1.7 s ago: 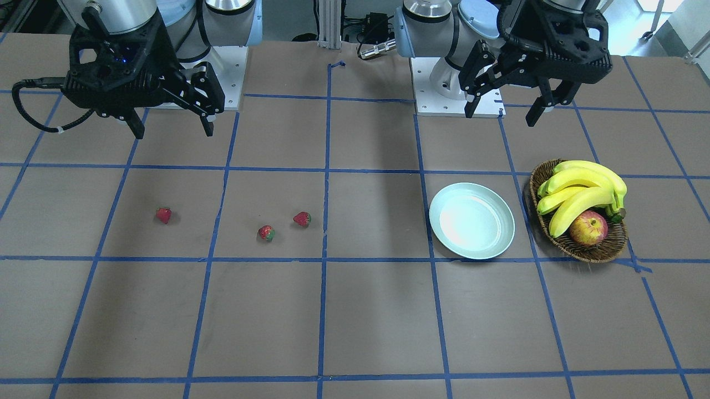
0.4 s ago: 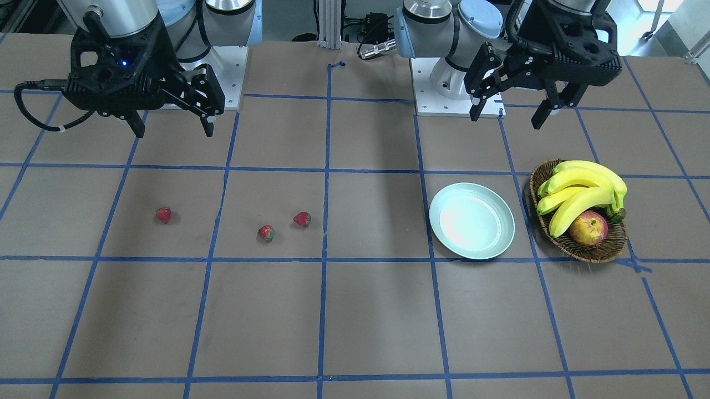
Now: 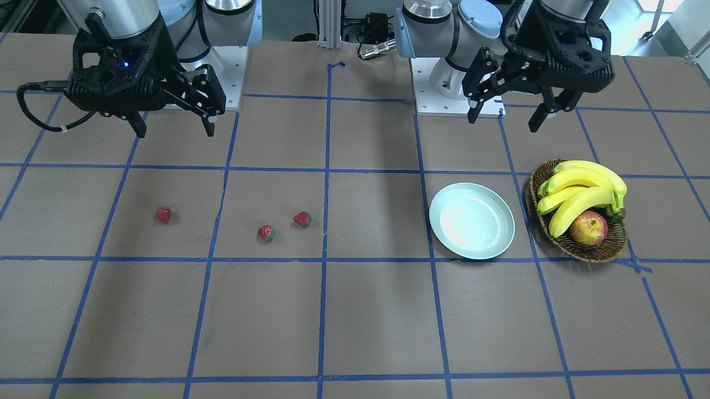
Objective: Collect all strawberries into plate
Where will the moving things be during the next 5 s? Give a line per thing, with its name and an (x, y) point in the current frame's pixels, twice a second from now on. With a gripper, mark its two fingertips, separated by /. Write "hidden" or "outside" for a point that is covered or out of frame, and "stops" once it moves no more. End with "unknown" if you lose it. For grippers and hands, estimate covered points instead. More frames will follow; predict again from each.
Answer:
red strawberry: (302, 219) (302, 219) (302, 219) (302, 219) hidden hidden hidden hidden (368, 228) stops
robot's left gripper: (529, 130)/(473, 123) (525, 134)/(470, 125) (523, 137)/(469, 127) (524, 140)/(469, 130) (525, 139)/(470, 130) (522, 140)/(468, 131) (521, 141)/(468, 132) (523, 141)/(469, 132) (535, 142)/(482, 135) (531, 148)/(480, 141) (482, 187)/(434, 177)
robot's right gripper: (210, 133)/(147, 134) (211, 132)/(149, 132) (263, 169)/(209, 170) (307, 214)/(266, 214) (318, 217)/(282, 216) (311, 221)/(295, 221) (339, 220)/(323, 220) (376, 222)/(360, 222) (374, 220)/(337, 222) (304, 231)/(264, 232) (285, 230)/(252, 230)

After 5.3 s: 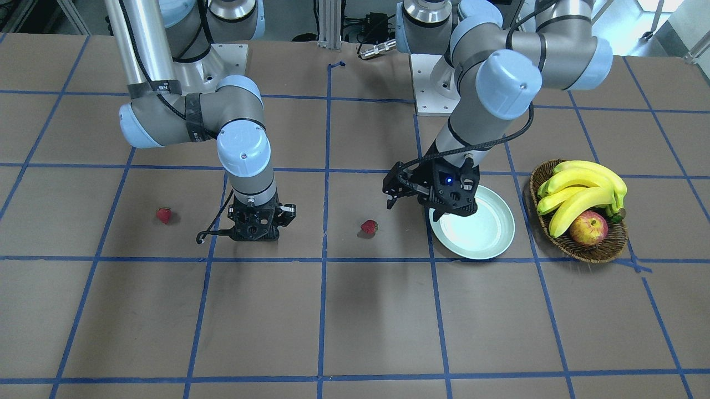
red strawberry: (368, 228) (368, 228) (368, 228) (368, 228) (364, 228) (361, 228) (361, 228) (363, 230) (403, 235) (460, 233) (489, 232)
red strawberry with green top: hidden hidden hidden (311, 226) (312, 225) (313, 225) (313, 225) (314, 225) (325, 221) hidden hidden
robot's left gripper: (433, 218)/(390, 207) (401, 234)/(365, 223) (392, 233)/(359, 222) (385, 227)/(360, 219) (377, 233)/(356, 226) (376, 234)/(356, 227) (372, 234)/(355, 228) (370, 235)/(357, 230) (411, 241)/(397, 238) (483, 238)/(469, 235) (500, 232)/(486, 228)
robot's right gripper: (276, 231)/(261, 231) (288, 235)/(274, 234) (311, 229)/(297, 228) (319, 224)/(305, 223) (321, 224)/(307, 222) (322, 224)/(308, 222) (322, 224)/(308, 222) (323, 224)/(309, 222) (333, 220)/(320, 218) (372, 216)/(358, 214) (380, 213)/(348, 209)

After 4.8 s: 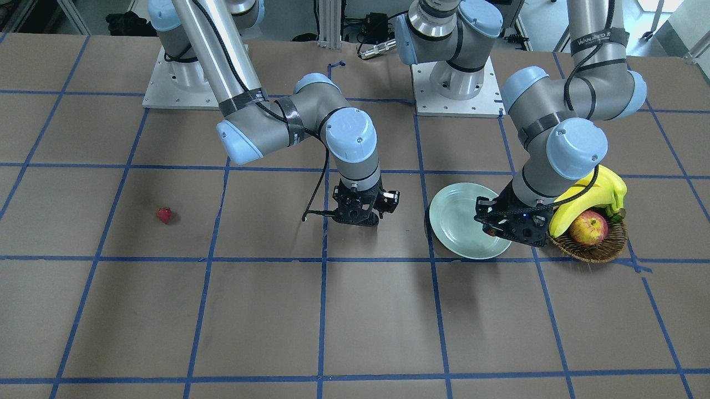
red strawberry: (164, 215) hidden hidden hidden (164, 215) (186, 215) (219, 216) (251, 216) (282, 213) (312, 210) (341, 209)
robot's left gripper: (499, 234)/(485, 231) (507, 232)/(481, 227) (486, 234)/(453, 232) (413, 218)/(382, 225) (380, 201)/(353, 211) (379, 210)/(353, 219) (388, 217)/(363, 225) (385, 218)/(366, 224) (379, 219)/(367, 223) (402, 226)/(389, 229) (463, 227)/(449, 228)
robot's right gripper: (380, 216)/(362, 214) (354, 211)/(315, 206) (266, 217)/(223, 212) (197, 215)/(155, 214) (180, 211)/(145, 214) (180, 215)/(154, 216) (174, 220)/(161, 220) (244, 222)/(231, 221) (310, 210)/(298, 209) (325, 209)/(312, 209) (353, 208)/(340, 209)

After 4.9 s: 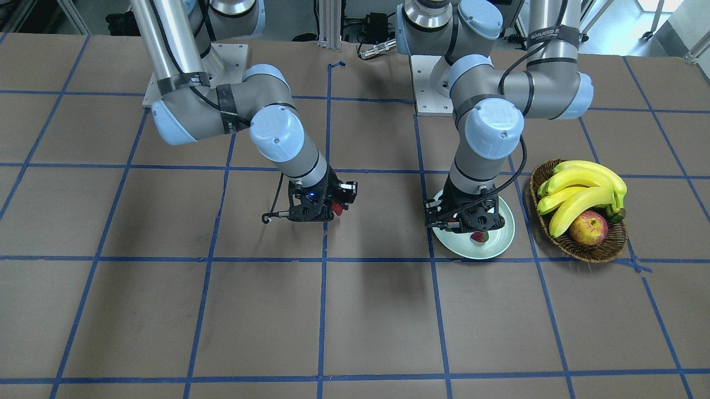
red strawberry: (337, 207) (358, 218) (374, 227) (375, 229) (376, 232) (376, 231) (375, 231) hidden hidden hidden hidden
robot's left gripper: (453, 227)/(440, 229) (488, 224)/(474, 224) (491, 223)/(475, 222) (478, 224)/(458, 223) (433, 226)/(412, 221) (400, 226)/(383, 217) (389, 230)/(373, 220) (387, 235)/(367, 221) (385, 238)/(369, 227) (382, 236)/(372, 228) (417, 240)/(404, 233)
robot's right gripper: (346, 208)/(334, 208) (371, 211)/(351, 211) (361, 197)/(320, 198) (314, 163)/(263, 161) (245, 139)/(186, 135) (214, 145)/(152, 144) (214, 145)/(152, 144) (216, 143)/(153, 143) (216, 143)/(153, 143) (212, 138)/(148, 137) (212, 137)/(148, 136)

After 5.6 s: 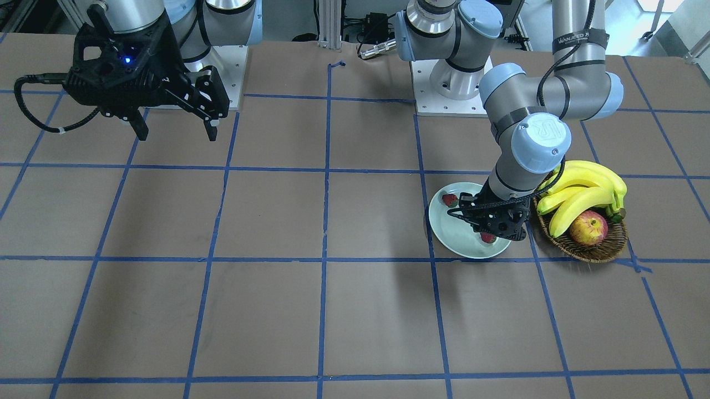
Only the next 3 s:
robot's left gripper: (488, 230)/(474, 227) (486, 224)/(464, 219) (516, 216)/(483, 210) (519, 185)/(477, 177) (522, 166)/(470, 160) (524, 160)/(470, 155) (523, 157)/(468, 152)

